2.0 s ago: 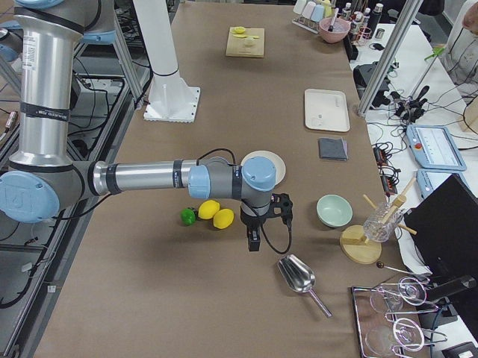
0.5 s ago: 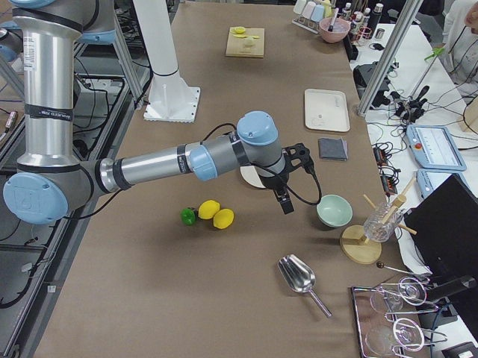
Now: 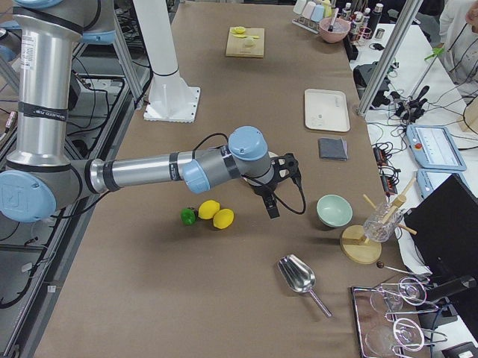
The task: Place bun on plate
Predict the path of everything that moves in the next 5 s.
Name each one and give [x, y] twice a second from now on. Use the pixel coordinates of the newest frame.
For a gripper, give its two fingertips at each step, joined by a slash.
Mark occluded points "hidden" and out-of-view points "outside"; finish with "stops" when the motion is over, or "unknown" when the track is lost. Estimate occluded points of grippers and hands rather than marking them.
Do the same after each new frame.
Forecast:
round cream plate: [263, 169] [263, 169] [263, 169] [262, 169] [260, 167] [259, 166] [261, 148] [266, 120] [264, 107] [259, 102] [253, 97]
robot's left gripper: outside/[281, 1] [283, 3]/[278, 8] stops
robot's right gripper: [268, 190]/[276, 214] [262, 175]/[265, 196] [258, 175]/[258, 195] [257, 178]/[255, 194] [256, 180]/[253, 193] [255, 185]/[255, 187] [258, 167]/[257, 168] [264, 135]/[264, 136] [254, 111]/[254, 111] [248, 108]/[248, 109] [256, 101]/[254, 110]

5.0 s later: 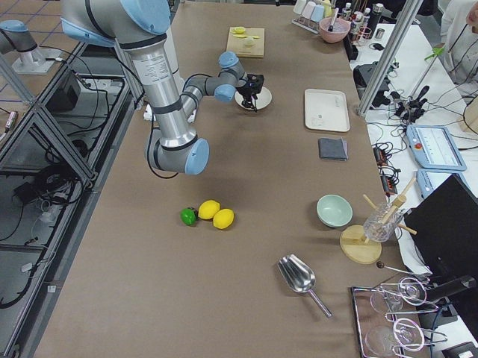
small pale bun: [249, 42] [249, 42] [249, 42] [249, 42] [250, 42] [251, 42] [258, 48] [257, 63] [255, 81] [253, 94] [252, 96]
robot's left gripper: [281, 5]/[278, 10] [271, 17]/[270, 21] [259, 33]/[259, 39] [253, 40]/[252, 46] [251, 43]/[250, 48] [251, 46]/[251, 47] [257, 51]/[256, 52] [262, 67]/[262, 68] [259, 90]/[259, 91] [253, 96]/[253, 99] [251, 93]/[251, 97]
robot's right gripper: [257, 101]/[255, 109] [279, 97]/[276, 113] [288, 117]/[287, 136] [285, 134]/[286, 154] [283, 140]/[285, 160] [280, 151]/[282, 172] [272, 179]/[274, 202] [260, 206]/[262, 232] [256, 211]/[257, 237] [254, 212]/[255, 239] [253, 214]/[253, 241]

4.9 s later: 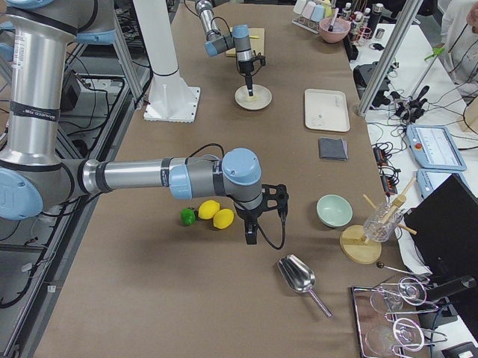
robot's left gripper: [251, 94]/[251, 98] [256, 81]/[257, 86] [271, 41]/[271, 49] outside/[273, 8] outside outside outside stops
robot's right gripper: [253, 213]/[254, 240] [248, 220]/[248, 247] [241, 225]/[239, 252] stops

